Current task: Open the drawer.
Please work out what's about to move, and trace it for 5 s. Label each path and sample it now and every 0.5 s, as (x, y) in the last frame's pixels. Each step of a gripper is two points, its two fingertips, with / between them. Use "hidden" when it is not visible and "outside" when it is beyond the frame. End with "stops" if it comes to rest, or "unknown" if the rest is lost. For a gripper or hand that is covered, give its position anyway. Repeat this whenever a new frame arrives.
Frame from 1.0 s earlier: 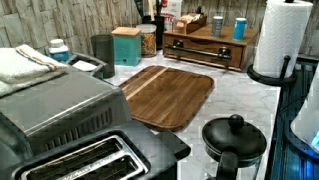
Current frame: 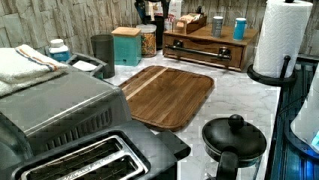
robot gripper: (145, 23)/(164, 18) (157, 26)/(168, 18) (169, 24)/(176, 16) (175, 31)/(182, 22) (180, 37)/(188, 28) (180, 45)/(189, 35) (184, 53)/(192, 43) (185, 60)/(193, 49) (185, 65)/(192, 54) (185, 65)/(190, 57) (181, 67)/(185, 61)

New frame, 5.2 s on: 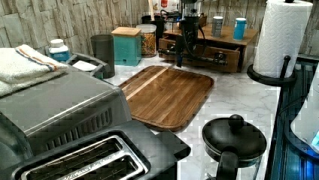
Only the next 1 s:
wooden drawer with black handle: (204, 50) (196, 55) (192, 59)
robot gripper: (179, 68)/(183, 63) (170, 76)/(174, 70) (165, 81)/(170, 75)

